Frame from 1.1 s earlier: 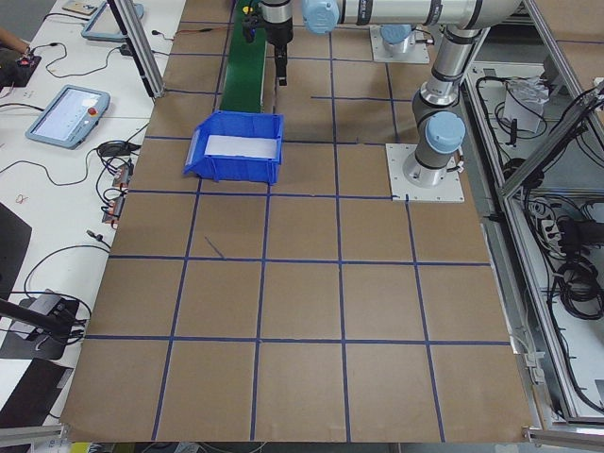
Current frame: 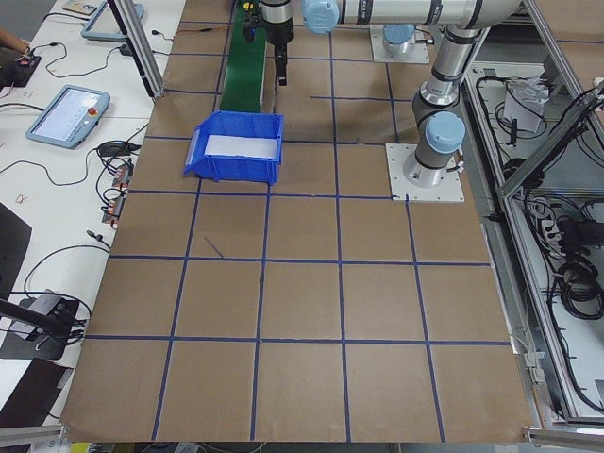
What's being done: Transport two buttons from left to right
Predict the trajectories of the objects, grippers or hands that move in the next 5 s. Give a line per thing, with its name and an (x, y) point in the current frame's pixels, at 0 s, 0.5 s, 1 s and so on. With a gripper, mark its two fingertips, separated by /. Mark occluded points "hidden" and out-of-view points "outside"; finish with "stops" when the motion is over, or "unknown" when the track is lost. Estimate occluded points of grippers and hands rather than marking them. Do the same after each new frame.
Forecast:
robot's right gripper: (258, 6)/(239, 4) (258, 11)/(239, 9) (258, 12)/(239, 10) (258, 12)/(239, 10) (254, 12)/(243, 11) outside outside outside outside outside outside

